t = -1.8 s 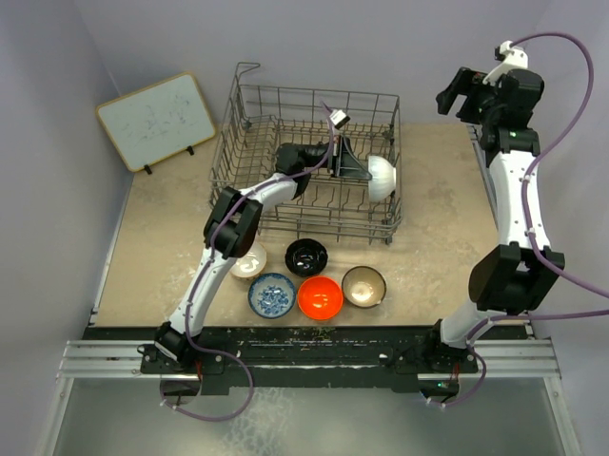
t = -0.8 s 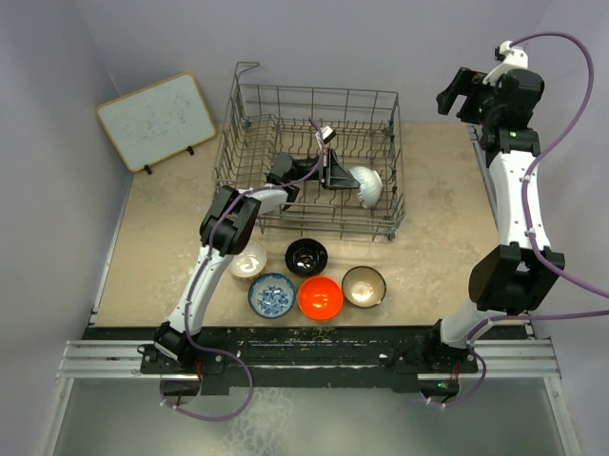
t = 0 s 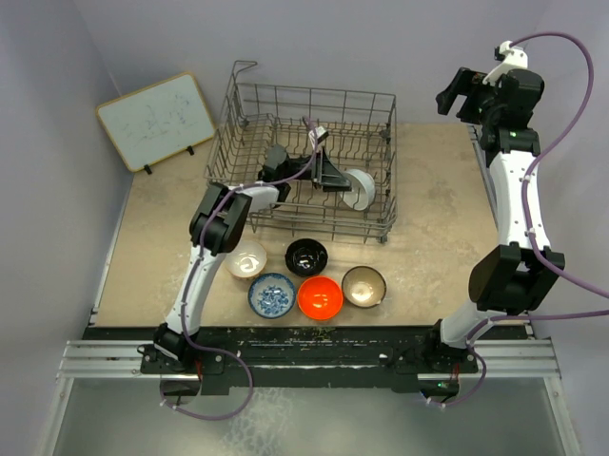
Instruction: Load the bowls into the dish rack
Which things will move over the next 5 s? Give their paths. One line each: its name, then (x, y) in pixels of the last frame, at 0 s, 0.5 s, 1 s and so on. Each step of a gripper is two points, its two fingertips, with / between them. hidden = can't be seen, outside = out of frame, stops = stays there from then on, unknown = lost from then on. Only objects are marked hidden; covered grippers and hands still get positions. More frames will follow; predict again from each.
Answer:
white bowl: (359, 189) (358, 182) (358, 182) (358, 182) (358, 182) (358, 182) (358, 182) (360, 182) (365, 178) (374, 167) (384, 157)
robot's left gripper: (350, 187)/(350, 182) (346, 172)/(355, 168) (346, 171)/(367, 172) (363, 172)/(378, 167) (363, 172)/(378, 165) (362, 174)/(376, 166) (362, 177)/(373, 170) (374, 176)/(374, 176) (375, 176)/(375, 176) (376, 177)/(376, 176) (382, 173)/(382, 173)

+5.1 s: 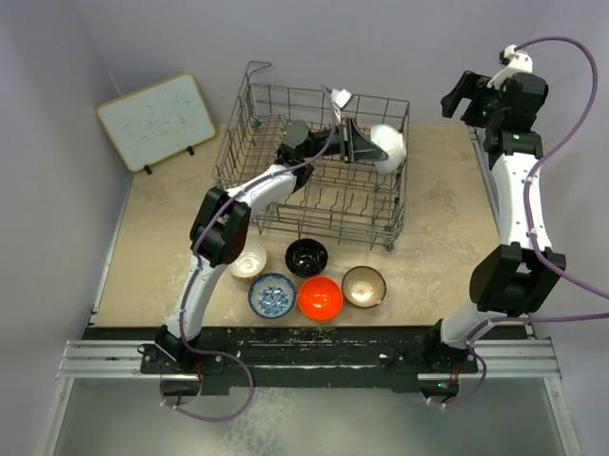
white bowl: (388, 148) (388, 162) (382, 176) (376, 184) (367, 194) stops
robot's left gripper: (388, 155)/(388, 155) (383, 165)/(382, 165) (378, 176)/(378, 175) (376, 180)/(376, 179) (373, 189)/(375, 184) (371, 193)/(377, 178) (369, 180)/(379, 171) (360, 181)/(380, 184) (273, 142)/(306, 153) (233, 175)/(267, 187) (226, 180)/(260, 193)
robot's right gripper: (445, 100)/(478, 107) (445, 100)/(478, 106) (445, 100)/(479, 106) (448, 100)/(481, 107) (450, 100)/(483, 107) (450, 100)/(483, 107) (448, 97)/(482, 103) (448, 87)/(481, 91) (404, 104)/(436, 106) (367, 165)/(398, 161) (368, 184)/(393, 178)

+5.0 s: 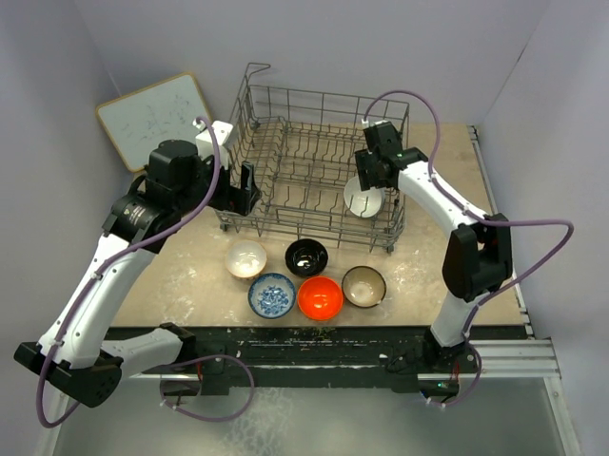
white bowl: (364, 196) (364, 196) (362, 175) (359, 154) (356, 134) (409, 152) (427, 193) (424, 203) (422, 211) stops
robot's right gripper: (370, 184)/(393, 179) (368, 185)/(383, 181) (384, 188)/(384, 188) (385, 168)/(386, 168) (381, 131)/(381, 131) (451, 160)/(452, 161) (440, 215)/(440, 216) (438, 217)/(440, 218) (431, 224)/(439, 230) (431, 214)/(448, 227) (435, 210)/(451, 222)

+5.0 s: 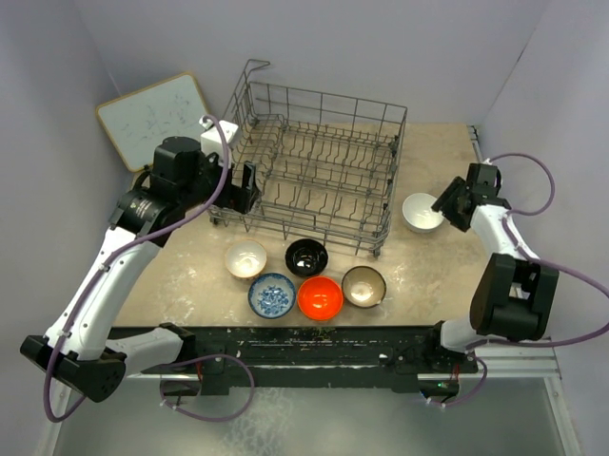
robot's right gripper: (436, 209)/(452, 221) (410, 165)/(430, 173) (391, 178)/(407, 183) (390, 162)/(390, 163) (384, 142)/(389, 142) (382, 111)/(405, 109) (438, 166)/(457, 177) (425, 211)/(441, 223) (441, 205)/(458, 219) (434, 226)/(447, 238) (440, 233)/(440, 233)

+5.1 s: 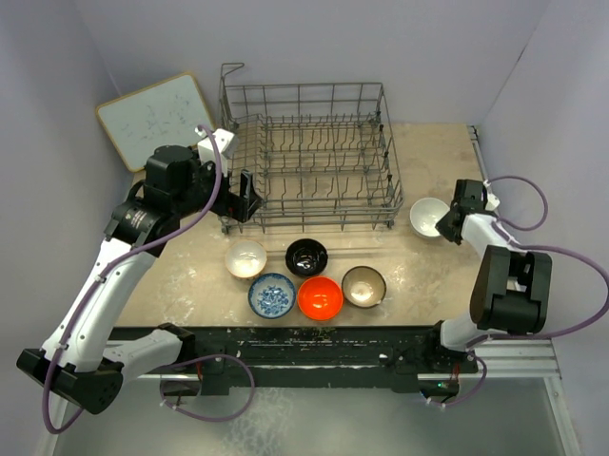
white bowl: (430, 218) (440, 174) hidden hidden (377, 143) (376, 152) (386, 156) (384, 159) (383, 162) (381, 173) (380, 179)
robot's left gripper: (231, 186)/(262, 200) (229, 185)/(261, 201) (224, 185)/(256, 201) (214, 192)/(247, 208) (206, 200)/(240, 217) (204, 201)/(238, 218) (205, 205)/(238, 221) (205, 205)/(239, 221) (203, 205)/(237, 221) stops
robot's right gripper: (445, 234)/(445, 234) (482, 191)/(482, 192) (433, 138)/(433, 138) (392, 134)/(392, 134) (394, 142)/(394, 142) (387, 149)/(387, 148) (399, 151)/(399, 151) (397, 151)/(397, 151) (391, 159)/(391, 159) (382, 176)/(388, 168) (382, 173)/(394, 158)

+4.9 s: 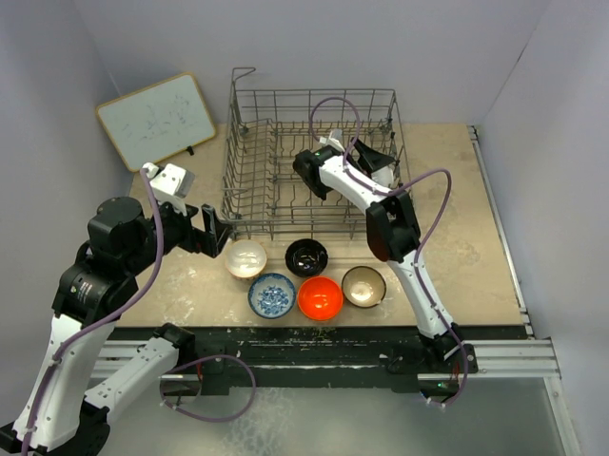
beige bowl with dark rim: (364, 287) (364, 287) (364, 287) (364, 287) (364, 287) (364, 287) (364, 287) (363, 285) (365, 276) (366, 258) (348, 234)
robot's left gripper: (200, 208)/(234, 224) (201, 208)/(235, 223) (203, 207)/(238, 222) (209, 201)/(243, 215) (209, 193)/(243, 208) (208, 194)/(243, 208) (204, 197)/(239, 211) (206, 197)/(240, 211) (205, 199)/(239, 214) (202, 200)/(237, 216) (200, 200)/(235, 216)
robot's right gripper: (382, 173)/(394, 158) (382, 176)/(396, 160) (356, 178)/(382, 161) (334, 156)/(367, 142) (355, 200)/(391, 196) (365, 285)/(392, 290) (366, 281)/(390, 288) (373, 282)/(387, 286) (380, 279)/(381, 279) (392, 257)/(392, 257) (375, 204)/(376, 204)

